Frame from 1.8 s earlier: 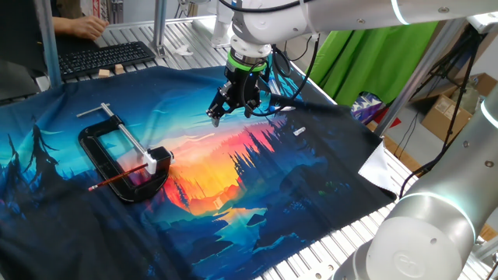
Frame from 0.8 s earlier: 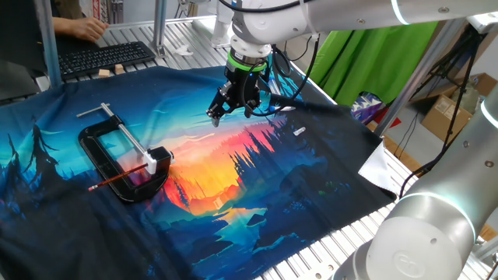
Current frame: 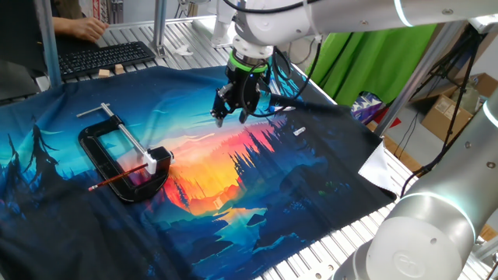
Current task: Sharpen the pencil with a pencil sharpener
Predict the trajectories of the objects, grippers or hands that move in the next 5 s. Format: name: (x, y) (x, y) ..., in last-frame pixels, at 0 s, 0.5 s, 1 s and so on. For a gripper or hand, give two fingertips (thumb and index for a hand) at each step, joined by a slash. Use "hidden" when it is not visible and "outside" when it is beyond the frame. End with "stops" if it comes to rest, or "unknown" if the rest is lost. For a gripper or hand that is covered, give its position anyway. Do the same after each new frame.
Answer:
gripper: (218, 125)/(240, 122) (225, 125)/(232, 126) (228, 127)/(228, 127) (223, 134)/(223, 134) (216, 145)/(216, 145) (214, 153)/(214, 153) (213, 161)/(213, 161) stops

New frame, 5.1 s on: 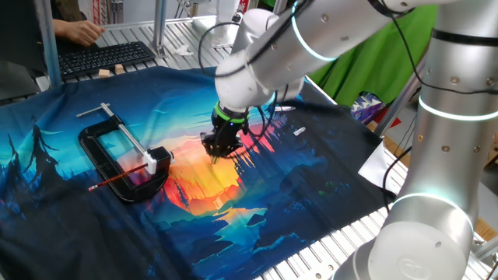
gripper: (213, 162)/(213, 162) (211, 163)/(211, 163) (216, 157)/(216, 157) (213, 157)/(213, 157) (207, 157)/(213, 159) (200, 158)/(205, 162) (191, 160)/(194, 164) (181, 157)/(184, 162) (179, 157)/(182, 161) (178, 157)/(181, 162) (176, 158)/(179, 163)

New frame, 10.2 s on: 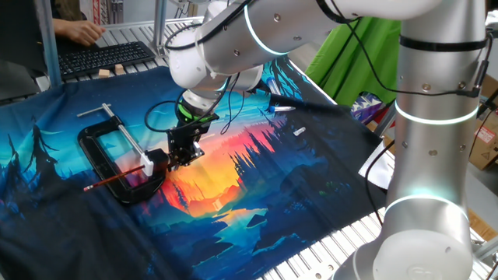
gripper: (175, 167)/(177, 169) (178, 168)/(180, 169) (179, 167)/(181, 169) (179, 166)/(181, 167) (180, 162)/(183, 163) (180, 157)/(182, 159) (178, 151)/(180, 152) (176, 145)/(178, 147) (175, 141)/(177, 142) stops

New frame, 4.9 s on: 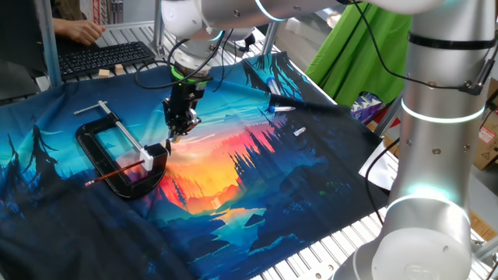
gripper: (173, 140)/(175, 141) (172, 139)/(173, 141) (171, 141)/(172, 142) (169, 145)/(171, 147) (168, 149)/(170, 151) (168, 153)/(170, 154) (169, 157)/(171, 159) (170, 160)/(172, 162) (171, 162)/(172, 164) (170, 163)/(172, 164) (169, 163)/(175, 167)

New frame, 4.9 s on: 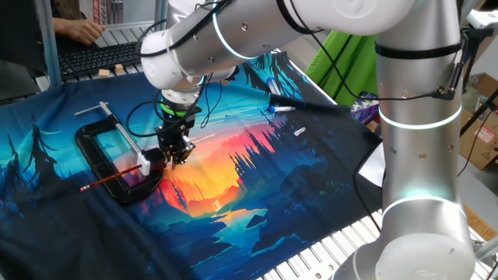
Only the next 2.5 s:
human hand: (100, 26)/(105, 29) (100, 26)/(105, 29) (100, 26)/(105, 29) (104, 28)/(111, 31) (110, 31)/(120, 35) (116, 34)/(129, 39)
gripper: (169, 163)/(174, 167) (165, 157)/(180, 167) (170, 150)/(186, 159) (179, 144)/(195, 150) (196, 145)/(200, 146) (208, 145)/(208, 145)

